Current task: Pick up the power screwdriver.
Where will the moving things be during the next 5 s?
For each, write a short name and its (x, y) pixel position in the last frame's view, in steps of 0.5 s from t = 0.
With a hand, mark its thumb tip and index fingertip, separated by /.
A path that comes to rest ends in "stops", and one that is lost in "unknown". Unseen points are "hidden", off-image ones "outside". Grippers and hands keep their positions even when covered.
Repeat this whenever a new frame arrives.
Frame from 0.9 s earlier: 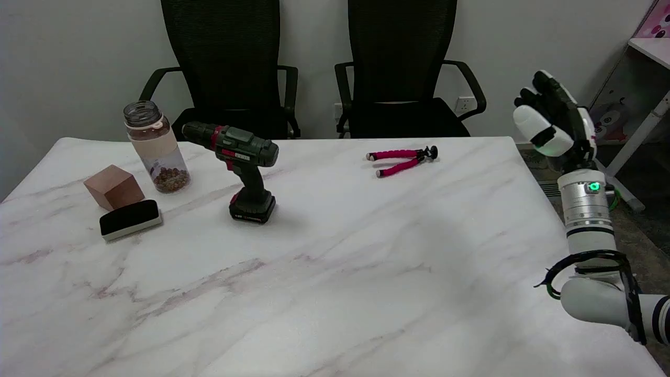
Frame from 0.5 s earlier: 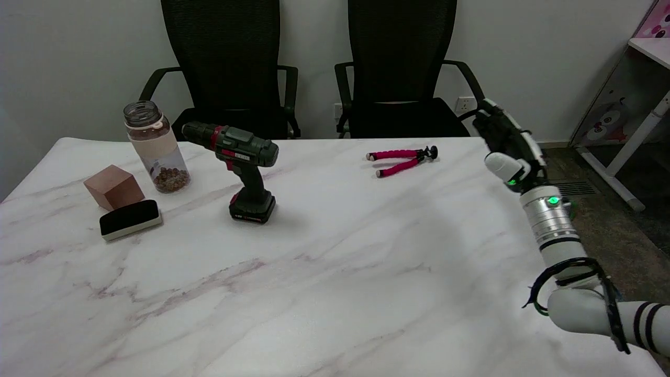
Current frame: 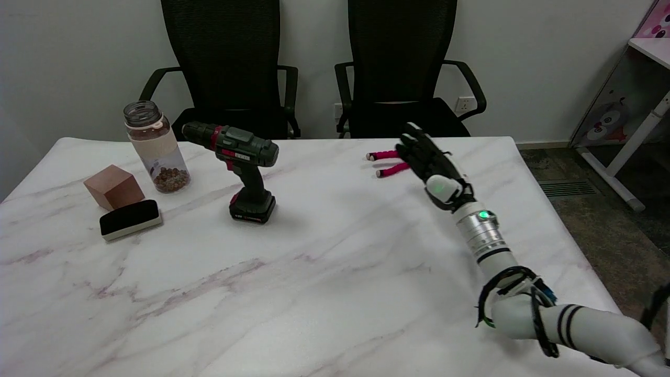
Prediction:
five-fingered robot hand: (430, 183)/(409, 126) (365, 183)/(350, 133) (299, 182)/(291, 141) (246, 185)/(242, 149) (228, 189)/(232, 156) (218, 189)/(228, 158) (219, 182)/(229, 151) (219, 178)/(228, 149) (217, 176)/(226, 149) (215, 178)/(224, 153) (214, 180)/(223, 157)

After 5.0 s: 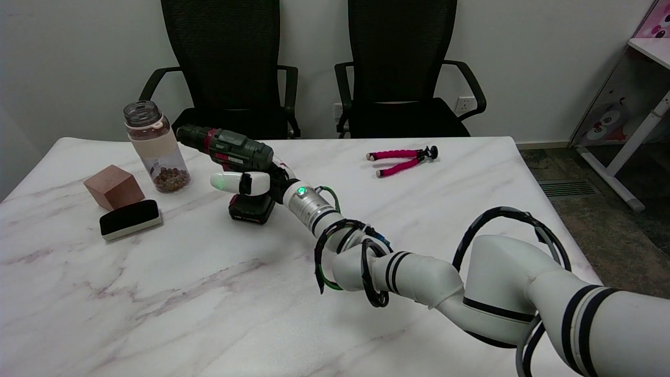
green and red power screwdriver: (236, 170) (239, 170) (241, 171) (241, 171) (243, 169) (247, 168) (245, 154) (249, 139) (263, 109) (283, 84) (306, 63)
five-fingered robot hand: (214, 180)/(223, 157) (215, 181)/(224, 164) (218, 180)/(225, 169) (220, 179)/(225, 171) (222, 177)/(226, 170) (225, 174)/(227, 168) (221, 162)/(224, 155) (222, 149)/(228, 140) (231, 115)/(241, 107) (248, 89)/(260, 81) (271, 69)/(282, 58)

